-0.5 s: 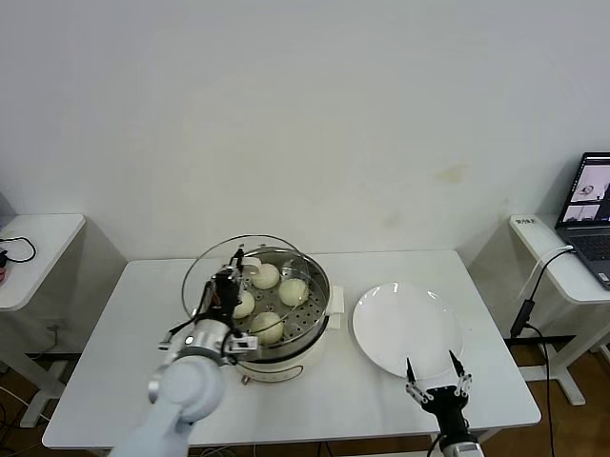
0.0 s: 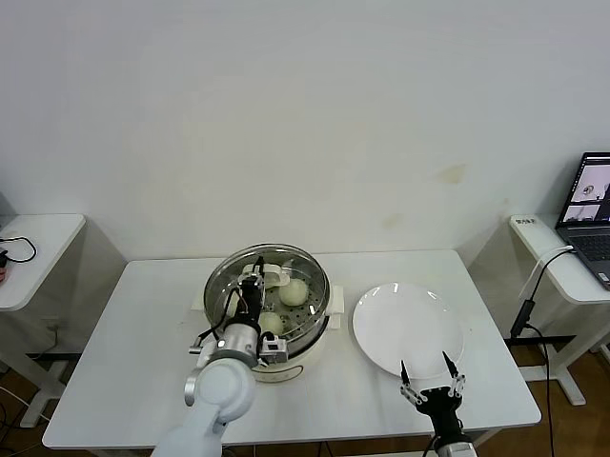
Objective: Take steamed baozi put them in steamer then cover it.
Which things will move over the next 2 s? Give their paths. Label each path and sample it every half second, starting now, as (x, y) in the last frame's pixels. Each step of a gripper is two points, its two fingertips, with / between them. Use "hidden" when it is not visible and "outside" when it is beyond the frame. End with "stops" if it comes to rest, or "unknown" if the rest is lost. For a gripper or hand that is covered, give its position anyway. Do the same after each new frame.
robot's left gripper: (262, 258)/(263, 261) (267, 267)/(268, 269) (265, 263)/(268, 275) (242, 268)/(258, 296) (163, 311)/(210, 327)

